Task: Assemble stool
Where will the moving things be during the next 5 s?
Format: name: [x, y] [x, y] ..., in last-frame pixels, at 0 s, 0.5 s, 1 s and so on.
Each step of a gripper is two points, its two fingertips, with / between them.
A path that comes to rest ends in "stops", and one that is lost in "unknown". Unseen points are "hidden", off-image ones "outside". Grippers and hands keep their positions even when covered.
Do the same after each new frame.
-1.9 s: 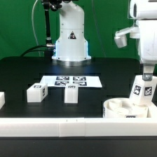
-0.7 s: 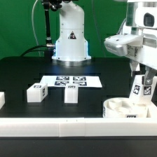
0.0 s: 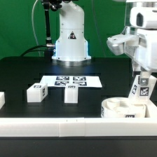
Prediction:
white stool leg with tags: [143, 90] [139, 91] [140, 91] [141, 90] [139, 91] [137, 91] [136, 91] [136, 91] [135, 90] stops
round white stool seat: [123, 110] [119, 109] [122, 108] [123, 107] stops
gripper: [144, 83]/[138, 79] [135, 84]/[137, 80] [134, 83]/[143, 79] [134, 82]/[147, 80] [133, 81]/[148, 81] [133, 80]/[147, 82] [133, 80]/[145, 83] [138, 80]/[144, 83] [140, 79]/[141, 83] [140, 76]/[142, 84] [142, 70]/[147, 76]

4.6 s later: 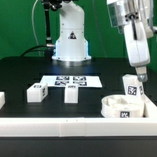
gripper: [141, 74]/[143, 81] [142, 69]/[151, 75] [143, 67]/outside [138, 69]/outside [135, 72]/outside [137, 74]/[156, 68] [138, 77]/[149, 70] [136, 83]/[144, 77] [134, 85]/[143, 78] [136, 83]/[141, 80] [134, 83]/[144, 80]

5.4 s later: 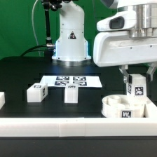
white stool leg with tags: [137, 90] [137, 90] [139, 90] [142, 90] [142, 90] [142, 91] [138, 90] [134, 89] stops
round white stool seat: [123, 107] [123, 107] [123, 107] [123, 106] [121, 104] [119, 101] [118, 102] [117, 104] stops
gripper: [132, 83]/[145, 81] [131, 82]/[146, 82] [132, 81]/[145, 82] [136, 81]/[146, 82] [140, 80]/[144, 82] [142, 80]/[142, 83] [143, 80]/[141, 83] [137, 73]/[137, 78] [127, 74]/[135, 78] [111, 75]/[120, 77] [109, 76]/[122, 79]

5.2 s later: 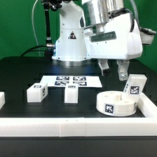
gripper: [108, 76]/[122, 79] [102, 79]/[126, 80] [93, 82]/[121, 81] [58, 86]/[86, 85] [52, 90]/[79, 89] [53, 92]/[79, 91] [56, 90]/[81, 88] [57, 90]/[81, 88] [56, 88]/[80, 89] [61, 91]/[85, 91] [62, 89]/[85, 90]

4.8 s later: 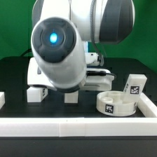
white stool leg with tags: [71, 93] [74, 93] [74, 91] [85, 80] [86, 86] [96, 75] [101, 80] [110, 80] [110, 79] [110, 80] [110, 81]
gripper: [62, 91]/[85, 91] [64, 92]/[84, 92] [66, 92]/[78, 92] [77, 80]/[90, 81] [80, 83]/[93, 84] [89, 71]/[104, 71] [94, 74]/[109, 74] [103, 73]/[118, 73] [103, 72]/[118, 72] [102, 73]/[116, 73] [101, 74]/[116, 74]

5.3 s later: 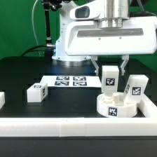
white stool leg with tags: [110, 82] [112, 83] [113, 84] [112, 87] [110, 88] [109, 89] [107, 89] stops
gripper: [103, 75]/[117, 75] [105, 76]/[120, 75] [105, 77]/[120, 76] [105, 79]/[120, 79] [102, 83]/[117, 82] [102, 83]/[117, 82] [95, 81]/[122, 81] [95, 76]/[123, 76] [92, 77]/[119, 77] [95, 79]/[119, 79] [100, 80]/[115, 79]

